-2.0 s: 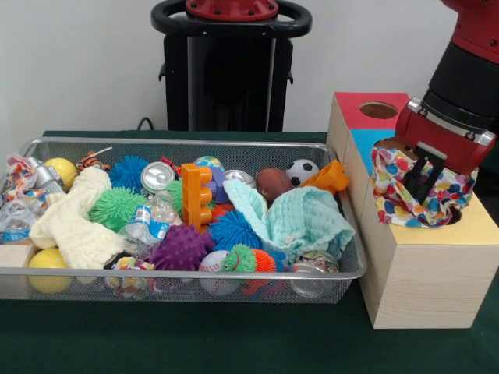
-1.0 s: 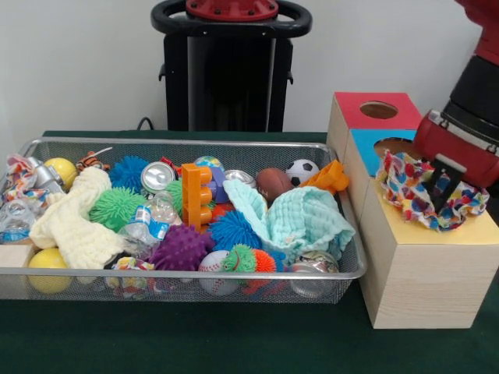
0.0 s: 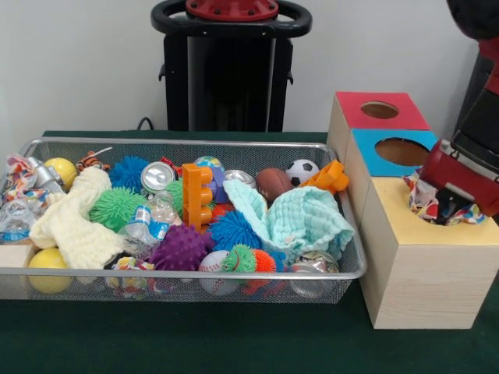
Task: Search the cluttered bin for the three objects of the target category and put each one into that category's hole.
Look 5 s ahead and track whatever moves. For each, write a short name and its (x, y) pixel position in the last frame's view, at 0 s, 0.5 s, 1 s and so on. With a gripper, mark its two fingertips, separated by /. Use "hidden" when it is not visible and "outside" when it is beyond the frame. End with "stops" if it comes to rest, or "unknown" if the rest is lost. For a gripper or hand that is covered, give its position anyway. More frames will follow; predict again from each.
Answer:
colorful polka-dot cloth: (441, 203) (432, 208) (431, 202) (436, 194) (438, 188) (438, 192) (438, 193) (438, 193) (442, 191) (450, 190) (443, 192)
black two-finger gripper: (431, 228)/(441, 232) (417, 236)/(426, 239) (411, 225)/(421, 228) (417, 199)/(428, 203) (413, 180)/(426, 185) (415, 233)/(429, 238) (416, 235)/(430, 240) (412, 228)/(426, 233) (418, 216)/(431, 221) (442, 208)/(455, 213) (428, 213)/(440, 217)

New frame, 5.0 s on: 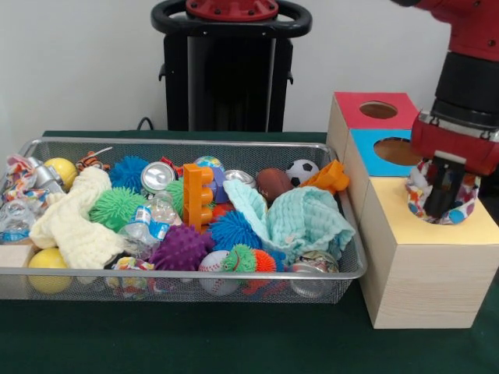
colorful polka-dot cloth: (443, 192) (441, 205) (439, 199) (439, 194) (440, 192) (440, 193) (437, 199) (435, 206) stops
black two-finger gripper: (428, 213)/(440, 217) (419, 238)/(431, 241) (419, 226)/(431, 229) (423, 187)/(436, 191) (416, 190)/(430, 194) (416, 209)/(430, 213) (418, 216)/(432, 221) (416, 229)/(428, 233) (410, 185)/(423, 189) (415, 129)/(429, 134) (429, 136)/(443, 139)

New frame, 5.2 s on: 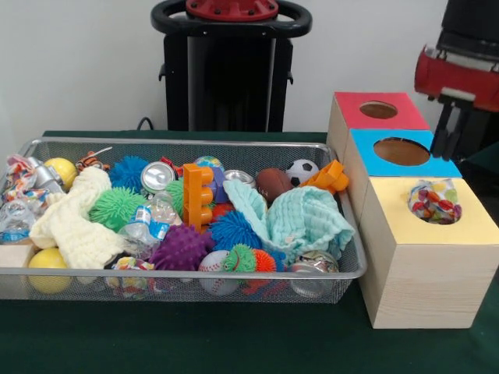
colorful polka-dot cloth: (434, 202) (434, 208) (438, 214) hidden hidden hidden hidden hidden hidden hidden hidden
black two-finger gripper: (435, 157)/(448, 160) (418, 195)/(431, 199) (424, 205)/(438, 209) (420, 218)/(433, 222) (410, 221)/(423, 225) (413, 205)/(425, 208) (412, 162)/(426, 165) (405, 123)/(419, 127) (373, 135)/(386, 139) (307, 159)/(320, 163) (280, 165)/(292, 169)

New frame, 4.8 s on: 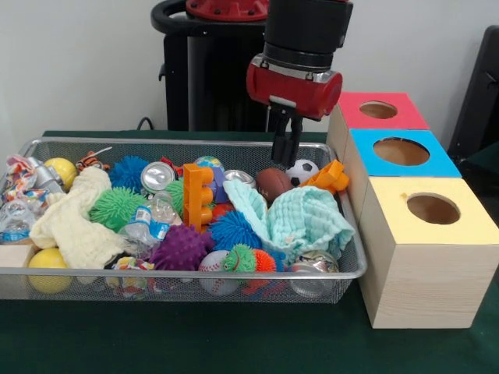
black two-finger gripper: (276, 163)/(288, 167) (285, 168)/(298, 171) (277, 172)/(289, 175) (253, 177)/(265, 180) (231, 182)/(242, 185) (215, 184)/(226, 187) (212, 189)/(223, 191) (211, 194)/(221, 196) (197, 198)/(207, 200) (186, 203)/(196, 206) (189, 216)/(199, 219)

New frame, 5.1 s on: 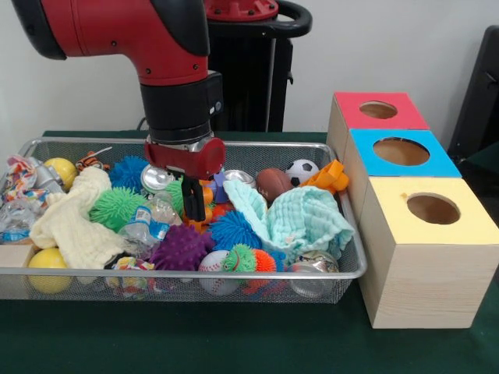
crushed clear plastic bottle: (149, 224) (149, 224) (141, 222) (127, 224) (136, 228) (137, 228) (121, 228) (98, 227) (101, 228) (108, 228) (108, 228)
black two-finger gripper: (189, 218)/(200, 221) (189, 228)/(199, 231) (168, 228)/(177, 231) (147, 225)/(157, 228) (165, 246)/(174, 249) (176, 249)/(186, 253) (147, 257)/(157, 260) (127, 257)/(137, 260) (130, 262)/(140, 266) (151, 271)/(160, 275) (159, 274)/(168, 278)

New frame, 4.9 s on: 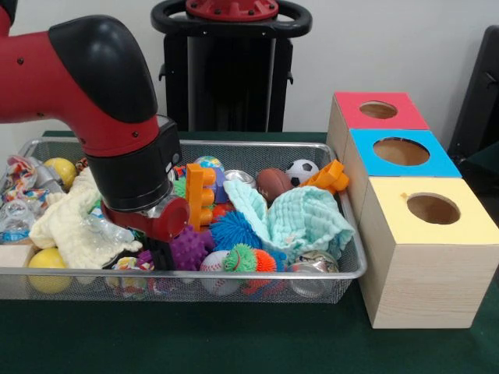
black two-finger gripper: (161, 273)/(170, 277) (150, 274)/(160, 278) (122, 271)/(132, 275) (127, 273)/(136, 277) (145, 270)/(154, 274) (147, 270)/(156, 274) (144, 268)/(159, 274) (137, 264)/(168, 277) (137, 264)/(170, 278) (139, 266)/(171, 280) (133, 265)/(165, 280)

